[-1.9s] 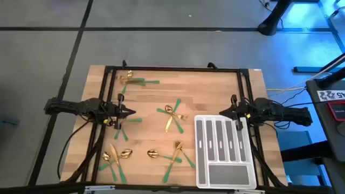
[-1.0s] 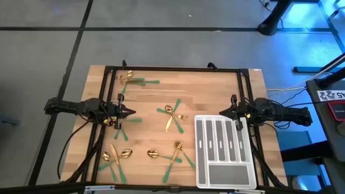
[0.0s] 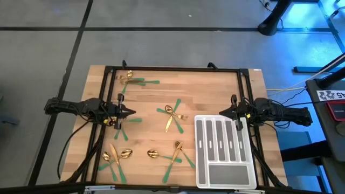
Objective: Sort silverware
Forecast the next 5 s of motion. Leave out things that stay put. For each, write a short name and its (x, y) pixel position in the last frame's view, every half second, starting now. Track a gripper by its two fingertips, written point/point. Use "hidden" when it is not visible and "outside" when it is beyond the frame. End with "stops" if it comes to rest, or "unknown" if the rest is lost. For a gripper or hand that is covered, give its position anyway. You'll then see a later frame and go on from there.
gold spoon with green handle: (174, 118) (174, 118) (174, 118) (174, 118) (174, 118) (174, 118) (175, 118) (176, 118) (176, 121) (189, 136) (207, 146)
robot's right gripper: (219, 114)/(219, 113) (225, 108)/(225, 107) (220, 116)/(220, 116) (184, 118)/(185, 114) (172, 124)/(175, 115) (170, 116)/(175, 110) (174, 119)/(177, 116) (175, 121)/(177, 118) (176, 122)/(177, 122) (186, 135)/(187, 135) (207, 149)/(207, 149)

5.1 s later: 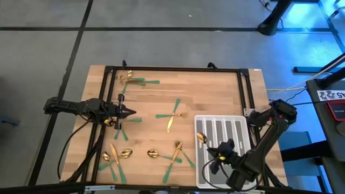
gold spoon with green handle: (211, 148) (215, 150) (221, 149) (228, 146) (232, 144) (219, 146) (191, 152) (176, 153) (171, 151) (172, 148) (172, 145)
robot's left gripper: (136, 113)/(136, 113) (136, 113)/(136, 113) (136, 113)/(136, 113) (136, 113)/(136, 113) (136, 113)/(136, 113) (136, 113)/(136, 113) (130, 121)/(130, 121) (147, 130)/(143, 137) (168, 134)/(162, 144) (167, 143)/(161, 154) (167, 141)/(165, 148)
robot's right gripper: (207, 148)/(207, 148) (208, 151)/(208, 150) (226, 167)/(226, 166) (235, 149)/(235, 149) (233, 146)/(234, 146) (215, 146)/(215, 146) (186, 159)/(186, 159) (169, 160)/(169, 159) (173, 151)/(173, 151) (168, 144)/(168, 143) (169, 146)/(169, 146)

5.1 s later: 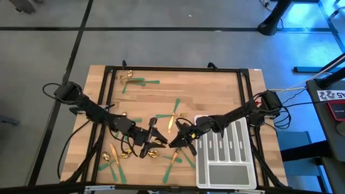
gold spoon with green handle: (172, 144) (172, 142) (174, 134) (178, 129) (180, 130) (196, 119) (212, 138) stops
robot's left gripper: (167, 142)/(165, 147) (165, 144)/(165, 145) (170, 133)/(170, 134) (171, 126)/(171, 126) (170, 125)/(171, 126) (168, 120)/(168, 128) (147, 104)/(151, 110) (138, 100)/(143, 107) stops
robot's right gripper: (169, 146)/(169, 146) (168, 144)/(168, 143) (170, 138)/(170, 132) (173, 131)/(174, 126) (174, 128)/(174, 127) (195, 127)/(195, 127) (212, 145)/(212, 145) (210, 144)/(210, 144) (212, 143)/(212, 143) stops

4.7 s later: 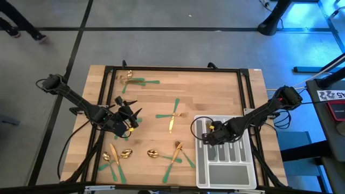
gold spoon with green handle: (184, 154) (184, 154) (184, 154) (184, 154) (184, 154) (185, 153) (180, 145) (180, 135) (191, 133) (207, 137) (213, 139)
gold knife with green handle: (172, 162) (172, 162) (172, 162) (172, 162) (172, 162) (172, 162) (170, 159) (169, 156) (170, 158) (170, 162) (170, 163)
robot's left gripper: (138, 101)/(142, 108) (138, 101)/(142, 108) (144, 106)/(147, 113) (148, 111)/(150, 119) (147, 112)/(149, 119) (147, 112)/(149, 119) (147, 112)/(149, 119) (147, 112)/(149, 120) stops
robot's right gripper: (211, 143)/(212, 143) (210, 143)/(214, 142) (192, 137)/(195, 133) (174, 156)/(174, 151) (180, 155)/(184, 151) (181, 152)/(183, 150) (178, 147)/(178, 146) (179, 130)/(179, 130) (195, 127)/(195, 127) (209, 135)/(209, 135) (211, 139)/(211, 139)

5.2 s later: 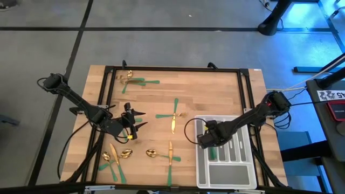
gold spoon with green handle: (162, 156) (162, 156) (162, 156) (162, 156) (162, 156) (162, 156) (156, 143) (158, 130) (164, 138) (169, 155) (170, 159)
robot's left gripper: (146, 114)/(147, 122) (146, 114)/(147, 122) (146, 114)/(147, 122) (144, 125)/(144, 133) (142, 127)/(142, 135) (142, 127)/(142, 136) (139, 125)/(140, 133) (136, 124)/(137, 132) (143, 124)/(144, 132) (151, 155)/(148, 160) (162, 154)/(161, 160)
robot's right gripper: (210, 139)/(210, 139) (210, 133)/(212, 133) (198, 130)/(202, 128) (159, 150)/(159, 145) (157, 157)/(158, 152) (160, 155)/(160, 152) (154, 144)/(154, 143) (153, 128)/(153, 128) (162, 139)/(162, 139) (169, 161)/(169, 160) (167, 157)/(167, 156)

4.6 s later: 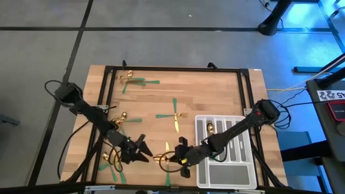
gold spoon with green handle: (170, 159) (170, 159) (170, 158) (170, 155) (171, 138) (172, 131) (172, 131) (172, 130) (175, 128) (189, 123) (205, 131)
robot's left gripper: (153, 157)/(149, 162) (163, 153)/(162, 159) (162, 157)/(161, 158) (162, 156)/(162, 156) (164, 134)/(164, 134) (162, 124)/(162, 124) (162, 123)/(162, 124) (162, 123)/(162, 123) (162, 123)/(162, 125) (152, 119)/(154, 124) (151, 121)/(153, 126)
robot's right gripper: (169, 160)/(169, 159) (167, 157)/(167, 157) (167, 160)/(167, 159) (168, 156)/(168, 154) (178, 135)/(179, 130) (171, 141)/(173, 137) (165, 131)/(168, 124) (166, 125)/(167, 124) (167, 124)/(167, 124) (184, 124)/(184, 124) (212, 138)/(212, 138)

